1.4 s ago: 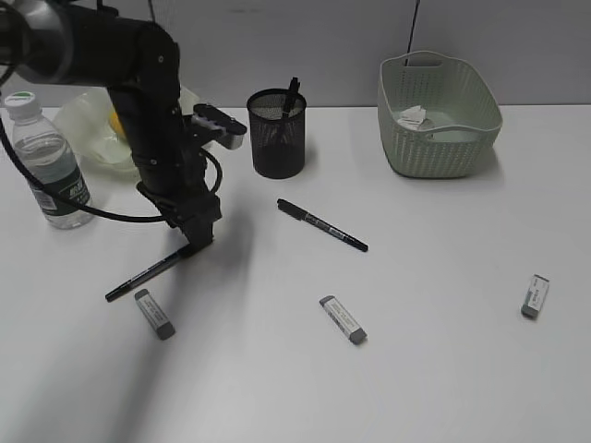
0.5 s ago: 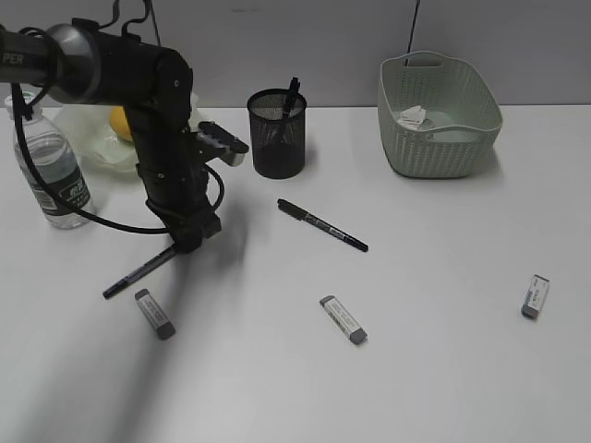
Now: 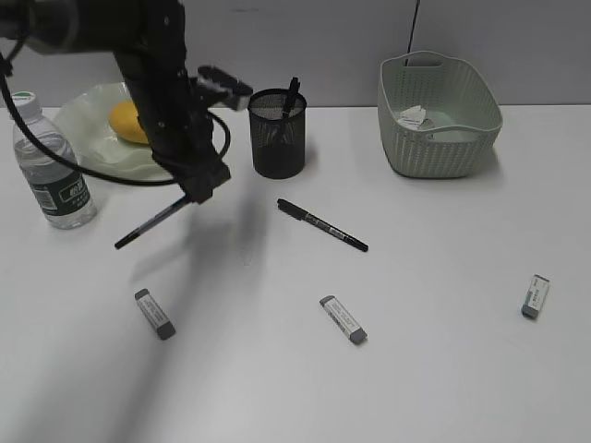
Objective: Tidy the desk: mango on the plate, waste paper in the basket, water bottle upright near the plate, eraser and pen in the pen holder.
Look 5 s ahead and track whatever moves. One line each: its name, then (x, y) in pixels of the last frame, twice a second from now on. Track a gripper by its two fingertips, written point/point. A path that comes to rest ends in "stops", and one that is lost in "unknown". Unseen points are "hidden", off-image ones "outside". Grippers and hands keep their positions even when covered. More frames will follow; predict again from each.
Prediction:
black marker pen: (161, 217) (199, 178) (238, 139) (276, 99) (279, 110) (280, 120) stops
robot's left gripper: (195, 194)/(202, 199) (254, 28)/(262, 32) (281, 9)/(290, 10) (282, 47)/(296, 48) (269, 49)/(293, 55) (197, 50)/(222, 59) (46, 76)/(78, 82) outside outside outside outside

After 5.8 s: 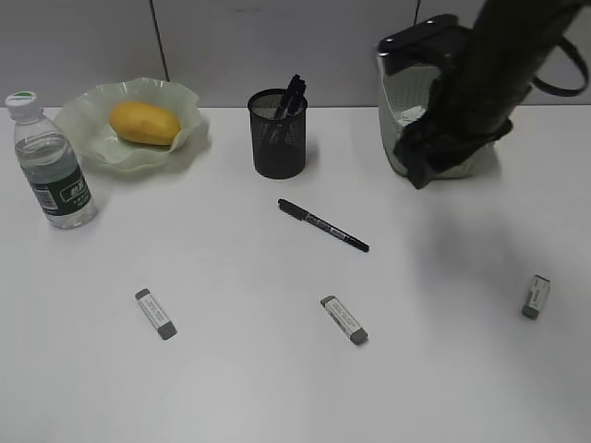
black marker pen: (322, 225) (322, 225) (322, 225) (322, 225) (317, 209) (311, 188) (300, 155) (276, 82) (269, 49) (282, 60) (269, 88)
robot's right gripper: (414, 178)/(448, 158) (322, 169)/(351, 151) (300, 205)/(324, 186) (288, 201)/(309, 182) (286, 219)/(304, 202) (297, 212)/(303, 206) (254, 103)/(263, 98) outside (250, 14)/(260, 11) (269, 15)/(280, 13) (259, 29)/(270, 27)

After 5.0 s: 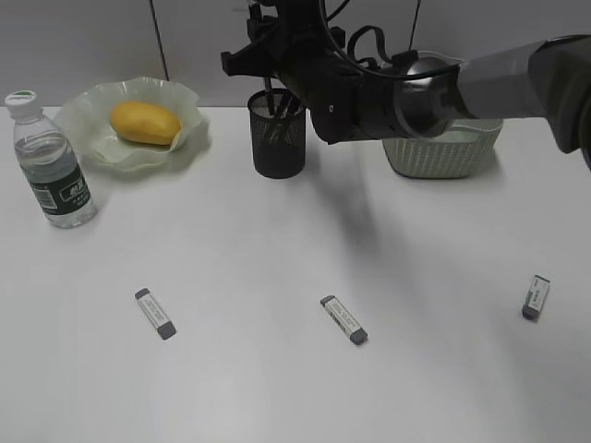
black marker pen: (269, 88) (272, 101) (269, 114) (267, 123) stops
robot's left gripper: outside outside outside outside outside outside outside outside outside outside/(35, 274) (86, 297)/(121, 290)
robot's right gripper: (259, 29)/(270, 27) (249, 52)/(278, 47) (241, 73)/(270, 65) (312, 86)/(342, 74) (524, 116)/(563, 111) outside outside stops

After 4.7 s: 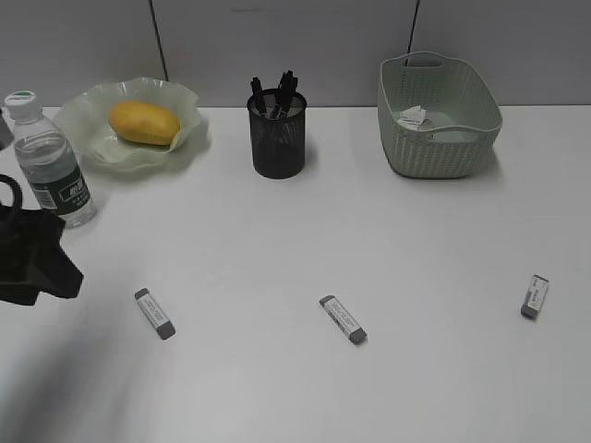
grey and white eraser: (155, 314) (155, 314) (155, 314) (155, 314) (155, 314) (155, 314) (156, 307) (174, 251) (205, 164) (238, 73) (290, 41)
robot's left gripper: (29, 293)/(66, 287) (116, 300)/(151, 292) (115, 311)/(153, 295) (116, 312)/(153, 296) (123, 310)/(158, 293) (130, 307)/(154, 295) (138, 299)/(153, 291) (159, 243)/(172, 236) (184, 76)/(196, 69) (204, 16)/(216, 10) (281, 17)/(293, 17)

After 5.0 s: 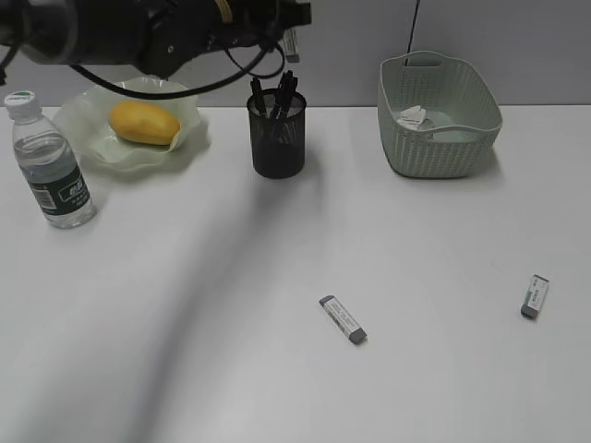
grey and white eraser: (290, 41) (289, 101) (289, 134) (291, 144) stops
robot's left gripper: (281, 17)/(293, 17) (286, 74)/(297, 76) (278, 78)/(301, 86) (238, 12)/(268, 14) (143, 77)/(176, 90) (52, 145)/(85, 153) outside outside stops
robot's right gripper: outside outside outside outside outside outside outside outside outside outside (540, 259)/(589, 271)

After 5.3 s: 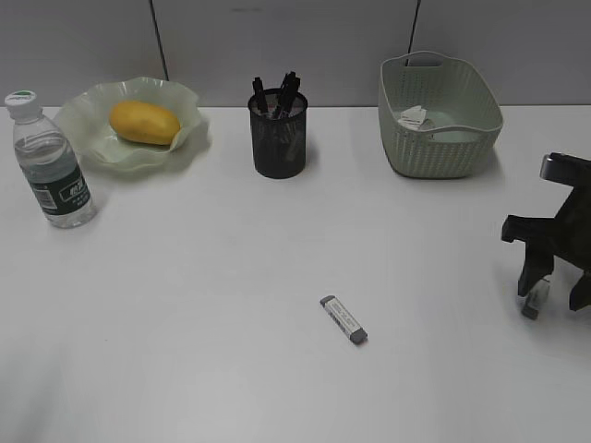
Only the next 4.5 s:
grey and white eraser: (535, 296) (535, 296) (541, 299) (453, 177) (366, 55) (316, 68) (286, 84) (278, 100) (282, 142) (283, 146)
robot's right gripper: (528, 287)/(575, 301) (523, 291)/(562, 304) (536, 293)/(553, 298) (485, 233)/(501, 235) (359, 44)/(373, 46) (304, 59)/(317, 61) (280, 83)/(291, 84) (271, 96)/(288, 96) (279, 101)/(309, 101) (363, 96)/(400, 83)

